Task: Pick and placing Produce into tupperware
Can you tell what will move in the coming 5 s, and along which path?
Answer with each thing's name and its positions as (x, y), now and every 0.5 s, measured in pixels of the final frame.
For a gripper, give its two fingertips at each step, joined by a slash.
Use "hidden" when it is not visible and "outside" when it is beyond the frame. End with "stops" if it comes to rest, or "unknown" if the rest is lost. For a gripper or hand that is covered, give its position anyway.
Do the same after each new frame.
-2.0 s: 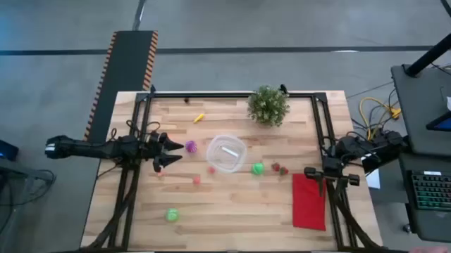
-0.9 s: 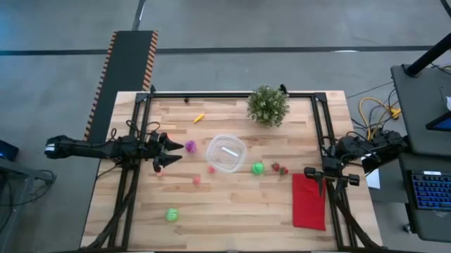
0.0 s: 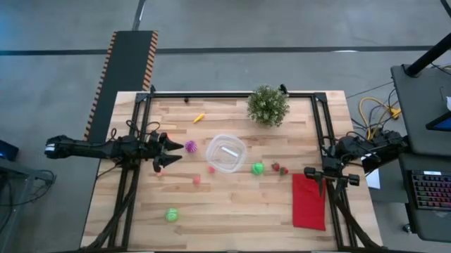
robot's left gripper: (183, 147)/(182, 157) (183, 147)/(182, 157) (183, 147)/(182, 157) (183, 147)/(182, 157) (183, 147)/(182, 157) (183, 147)/(182, 157) (183, 147)/(182, 157) (183, 145)/(182, 154) (181, 140)/(179, 149) (178, 136)/(174, 145) (178, 136)/(174, 145)
robot's right gripper: (334, 200)/(321, 198) (334, 200)/(321, 198) (334, 200)/(321, 198) (334, 200)/(321, 198) (334, 200)/(321, 198) (330, 199)/(318, 195) (289, 145)/(287, 141) (305, 129)/(299, 127) (315, 120)/(308, 117) (305, 117)/(303, 110) (298, 138)/(304, 131)

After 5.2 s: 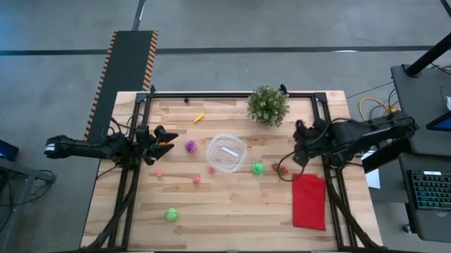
robot's right gripper: (297, 146)/(302, 138) (289, 169)/(291, 160) (285, 175)/(288, 166) (283, 178)/(285, 169) (283, 178)/(285, 170) (280, 176)/(282, 171) (285, 172)/(286, 169) (287, 177)/(293, 167) (291, 175)/(293, 163) (290, 180)/(291, 168) (290, 181)/(291, 169)

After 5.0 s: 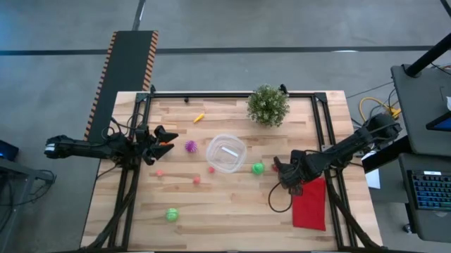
robot's left gripper: (178, 136)/(174, 145) (178, 136)/(174, 145) (178, 136)/(174, 145) (178, 136)/(174, 145) (178, 136)/(174, 145) (178, 136)/(174, 145) (177, 136)/(174, 144) (174, 138)/(168, 148) (168, 138)/(160, 148) (170, 138)/(163, 148) (171, 139)/(164, 149)
robot's right gripper: (290, 181)/(291, 169) (289, 181)/(290, 172) (290, 179)/(292, 171) (288, 179)/(289, 172) (288, 179)/(289, 173) (288, 175)/(290, 168) (255, 160)/(258, 153) (228, 157)/(229, 150) (230, 161)/(232, 152) (245, 150)/(251, 139) (268, 154)/(276, 145)

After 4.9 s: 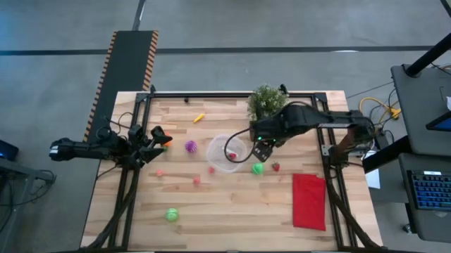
robot's right gripper: (263, 149)/(272, 140) (274, 168)/(284, 160) (275, 171)/(285, 165) (273, 172)/(283, 166) (270, 169)/(278, 165) (272, 169)/(279, 166) (273, 169)/(278, 166) (273, 170)/(278, 167) (258, 161)/(264, 157) (241, 156)/(245, 151) (235, 154)/(239, 149)

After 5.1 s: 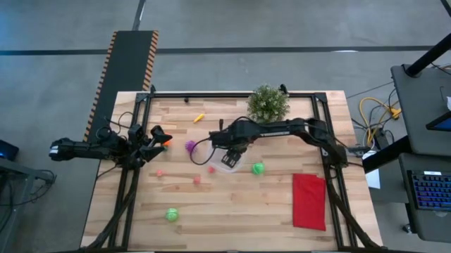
green toy cabbage: (258, 169) (258, 169) (258, 169) (258, 169) (258, 169) (259, 168) (259, 168) (256, 165) (251, 161) (243, 157) (236, 153)
robot's left gripper: (171, 138)/(165, 147) (171, 138)/(165, 147) (172, 138)/(165, 148) (172, 138)/(166, 147) (175, 141)/(168, 150) (175, 144)/(168, 153) (176, 144)/(169, 153) (176, 144)/(169, 153) (176, 144)/(169, 153) (174, 145)/(167, 154) (166, 142)/(156, 151)
robot's right gripper: (236, 154)/(240, 148) (240, 151)/(246, 141) (248, 162)/(261, 155) (250, 170)/(263, 166) (251, 173)/(264, 169) (252, 171)/(265, 165) (253, 171)/(264, 165) (252, 170)/(262, 165) (237, 160)/(248, 155) (229, 145)/(239, 140) (225, 152)/(234, 147)

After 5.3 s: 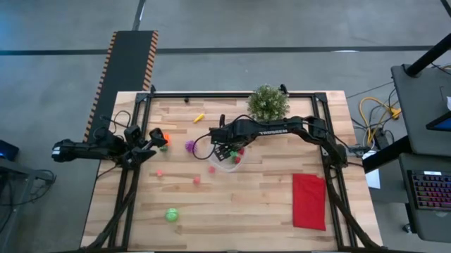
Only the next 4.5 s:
robot's left gripper: (167, 142)/(157, 151) (167, 141)/(159, 151) (165, 136)/(156, 146) (160, 133)/(150, 143) (163, 128)/(155, 138) (167, 116)/(172, 125) (157, 108)/(167, 116) (157, 110)/(166, 117) (157, 106)/(168, 113) (162, 80)/(173, 86)
robot's right gripper: (226, 153)/(237, 147) (216, 141)/(225, 130) (220, 129)/(227, 119) (220, 125)/(226, 114) (220, 126)/(226, 115) (225, 128)/(230, 117) (229, 126)/(234, 117) (239, 108)/(247, 98) (252, 104)/(261, 97) (261, 107)/(271, 99)

